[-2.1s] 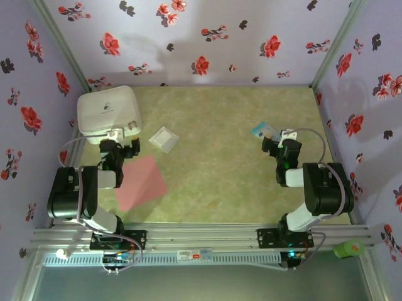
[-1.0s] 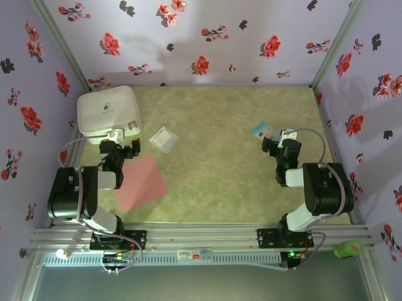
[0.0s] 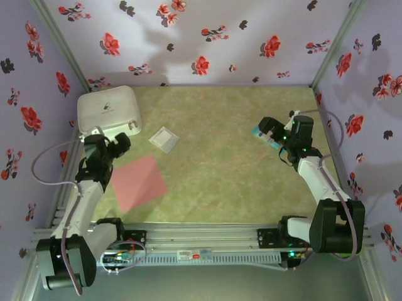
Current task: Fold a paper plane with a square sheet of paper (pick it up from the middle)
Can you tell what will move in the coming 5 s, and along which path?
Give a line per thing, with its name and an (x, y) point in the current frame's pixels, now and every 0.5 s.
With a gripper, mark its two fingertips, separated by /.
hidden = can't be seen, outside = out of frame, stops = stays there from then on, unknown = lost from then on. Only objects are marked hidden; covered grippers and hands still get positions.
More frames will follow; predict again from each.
pink square paper sheet: (138, 183) (138, 183) (147, 184) (159, 185) (171, 186) (176, 185) (180, 185) (185, 183) (196, 179) stops
robot's left gripper: (102, 149)/(121, 137) (125, 174)/(139, 162) (129, 177)/(145, 168) (135, 181)/(153, 175) (167, 182)/(186, 183) (194, 168)/(214, 168) (169, 175)/(189, 174) (176, 178)/(196, 179) (195, 170)/(214, 171) (187, 171)/(207, 172) (185, 173)/(205, 173)
robot's right gripper: (263, 122)/(279, 132) (238, 134)/(251, 144) (231, 137)/(244, 146) (232, 139)/(245, 149) (234, 140)/(248, 151) (243, 144)/(259, 156) (241, 145)/(256, 156) (240, 145)/(255, 156) (244, 150)/(260, 161) (236, 159)/(252, 169) (231, 165)/(249, 174)

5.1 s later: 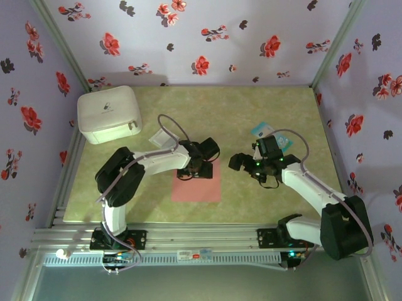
pink square paper sheet: (196, 179) (196, 179) (196, 179) (197, 179) (201, 176) (214, 168) (226, 160) (225, 159) (222, 164) (219, 168) (216, 169)
robot's left gripper: (186, 174)/(205, 174) (187, 176)/(206, 176) (187, 176)/(206, 176) (188, 176)/(206, 176) (194, 175)/(203, 175) (203, 168)/(210, 169) (222, 156)/(228, 155) (220, 155)/(226, 152) (215, 165)/(222, 161) (208, 166)/(218, 162) (204, 166)/(214, 163)
robot's right gripper: (231, 166)/(249, 174) (231, 166)/(249, 174) (231, 166)/(249, 174) (231, 166)/(249, 174) (235, 164)/(253, 173) (249, 157)/(268, 168) (258, 151)/(276, 163) (244, 146)/(256, 157) (235, 150)/(247, 161) (231, 153)/(244, 163) (230, 154)/(243, 164)

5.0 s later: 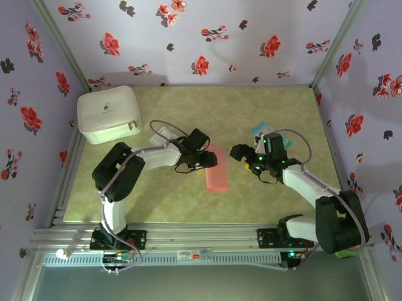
robot's right gripper: (230, 154)/(243, 164) (230, 153)/(243, 163) (231, 154)/(244, 163) (233, 158)/(243, 166) (233, 159)/(244, 166) (234, 159)/(244, 167) (234, 159)/(244, 167) (234, 159)/(244, 167) (233, 160)/(243, 167) (232, 166)/(234, 167) (226, 168)/(226, 168)

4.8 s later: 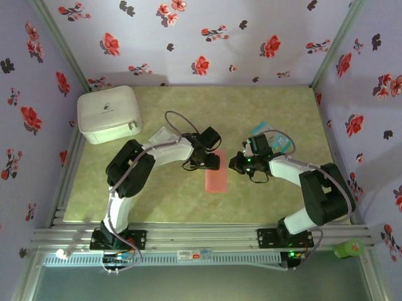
robot's left gripper: (201, 166)/(214, 167) (201, 166)/(214, 167) (201, 166)/(214, 167) (201, 166)/(214, 167) (200, 165)/(215, 165) (195, 154)/(204, 152) (210, 155)/(213, 154) (213, 162)/(216, 161) (215, 163)/(215, 163) (211, 169)/(212, 169) (210, 170)/(210, 170)
robot's right gripper: (229, 167)/(229, 167) (223, 168)/(223, 168) stops

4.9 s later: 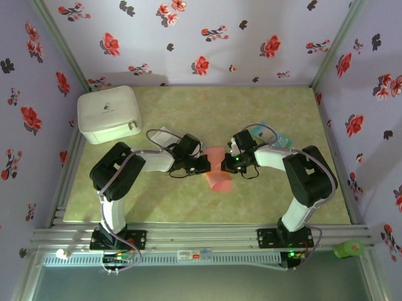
robot's left gripper: (210, 169)/(210, 169) (214, 168)/(214, 168) (210, 175)/(210, 175) (216, 175)/(216, 175) (211, 182)/(211, 182) (215, 177)/(215, 177) (213, 187)/(214, 187) (210, 193)/(210, 193) (208, 174)/(208, 174) (212, 161)/(212, 161) (210, 164)/(210, 163)

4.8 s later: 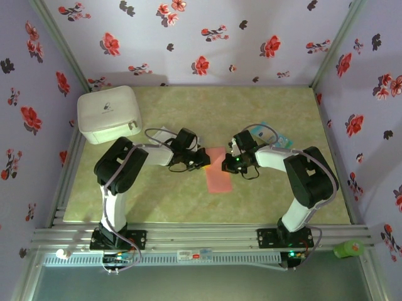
robot's left gripper: (210, 163)/(210, 163) (209, 161)/(209, 161) (209, 157)/(209, 157) (207, 157)/(207, 157) (206, 154)/(207, 154) (205, 153)/(205, 153) (201, 149)/(201, 149) (206, 141)/(206, 141) (214, 166)/(214, 166) (210, 172)/(210, 172) (214, 172)/(215, 172)

